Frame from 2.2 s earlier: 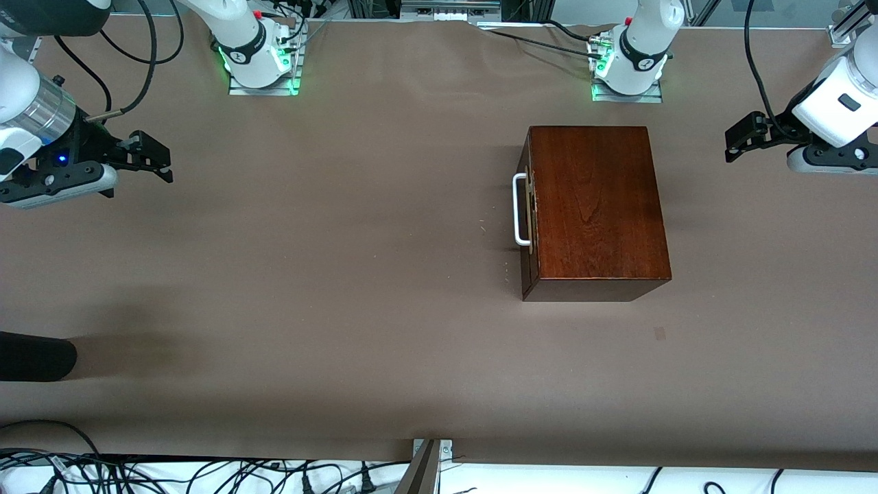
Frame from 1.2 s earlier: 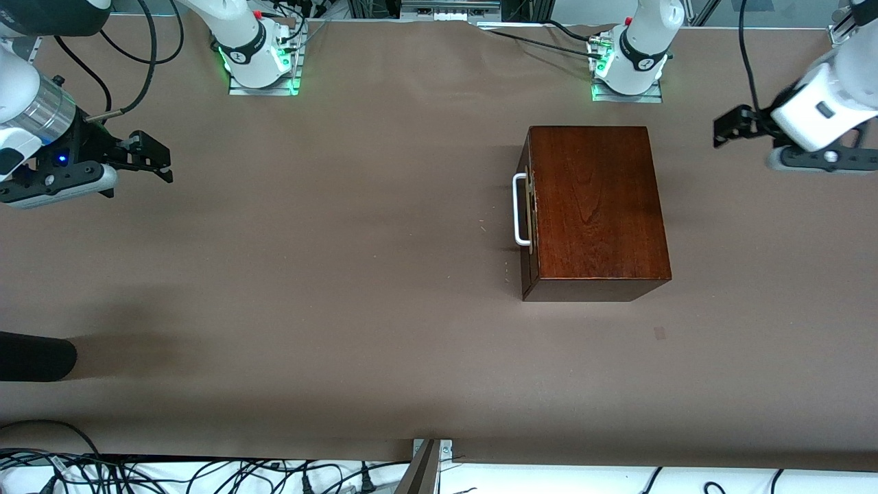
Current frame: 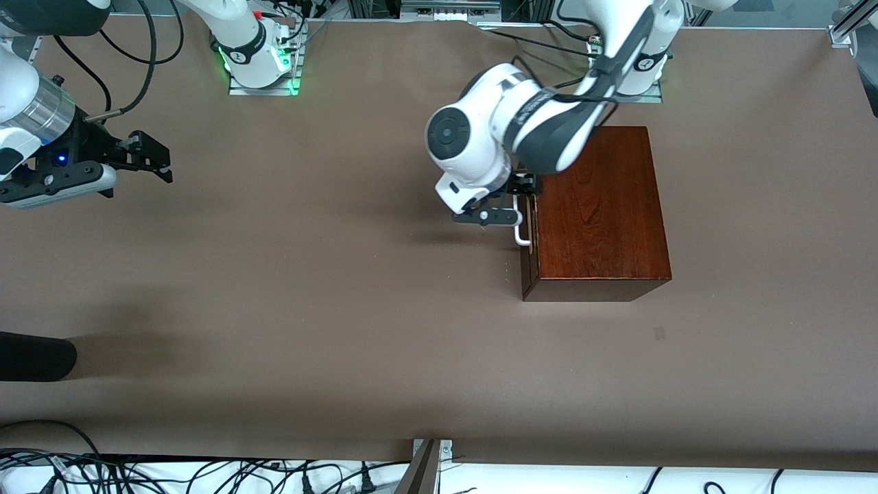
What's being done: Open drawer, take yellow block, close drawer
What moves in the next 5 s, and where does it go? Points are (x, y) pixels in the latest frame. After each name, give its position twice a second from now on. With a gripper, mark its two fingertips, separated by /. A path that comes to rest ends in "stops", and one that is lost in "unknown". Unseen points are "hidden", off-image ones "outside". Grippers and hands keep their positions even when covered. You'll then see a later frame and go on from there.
wooden drawer with white handle: (528, 210) (528, 210) (528, 210) (524, 210) (514, 210) (506, 210) stops
robot's left gripper: (490, 192)/(530, 193) (489, 204)/(527, 203) (487, 213)/(523, 211) (476, 216)/(512, 214) (441, 217)/(478, 216) (425, 216)/(463, 216) (421, 215)/(459, 214) (417, 213)/(454, 212) (422, 202)/(463, 198) (515, 208)/(566, 194) (643, 197)/(703, 190)
robot's right gripper: (114, 193)/(168, 180) (114, 193)/(168, 180) (114, 193)/(168, 180) (114, 193)/(168, 180) (114, 193)/(168, 180) (114, 193)/(168, 180) (114, 193)/(168, 180) (115, 193)/(169, 180) (118, 196)/(172, 183) (150, 198)/(201, 183) (277, 176)/(315, 143)

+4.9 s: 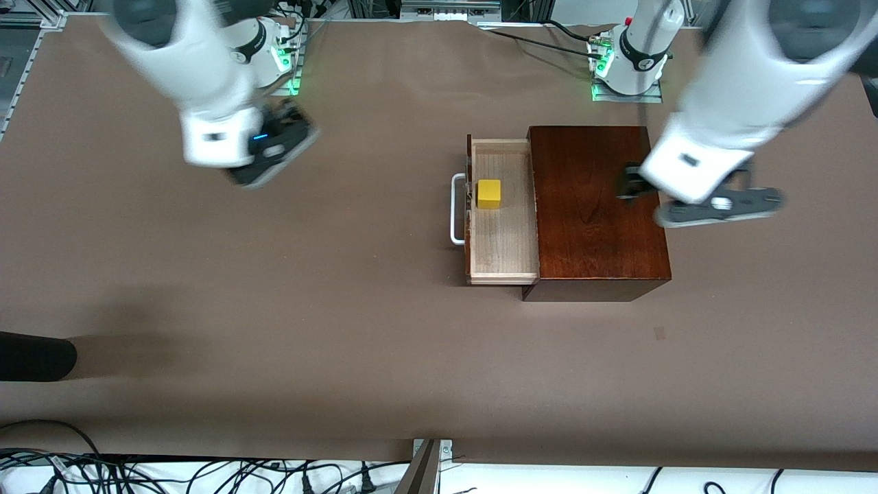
yellow block: (488, 193) (488, 193) (488, 193) (488, 194) (488, 196) (489, 199) (471, 201) (382, 227) (263, 261) (228, 260) (241, 257)
robot's left gripper: (628, 198)/(688, 190) (720, 189)/(779, 187) (744, 167)/(801, 168) (742, 167)/(798, 168) (741, 167)/(798, 168) (739, 163)/(795, 164) (739, 159)/(795, 160) (698, 137)/(749, 155) (542, 100)/(573, 139) (468, 140)/(474, 184) (451, 180)/(439, 216)
robot's right gripper: (260, 179)/(300, 147) (417, 178)/(433, 138) (485, 197)/(486, 160) (499, 202)/(494, 169) (493, 209)/(488, 176) (491, 211)/(489, 191) (486, 209)/(487, 187) (383, 234)/(401, 212) (222, 273)/(250, 256) (208, 263)/(233, 257) (234, 258)/(255, 256)

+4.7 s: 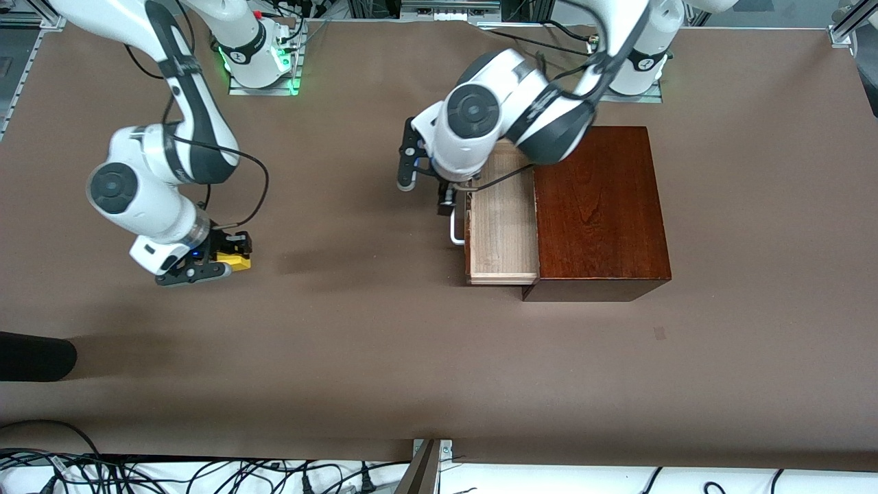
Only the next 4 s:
wooden drawer with white handle: (499, 210) (503, 210) (515, 210) (528, 210) stops
robot's left gripper: (449, 165)/(444, 205) (462, 190)/(449, 226) (498, 192)/(487, 229) (523, 196)/(514, 234) (522, 197)/(515, 236) (546, 174)/(569, 215) (700, 205)/(753, 237) (745, 162)/(809, 163) (738, 157)/(791, 153)
robot's right gripper: (222, 260)/(245, 256) (239, 258)/(260, 257) (231, 263)/(263, 261) (180, 246)/(224, 241) (121, 193)/(174, 183) (116, 188)/(170, 179) (115, 189)/(169, 180) stops

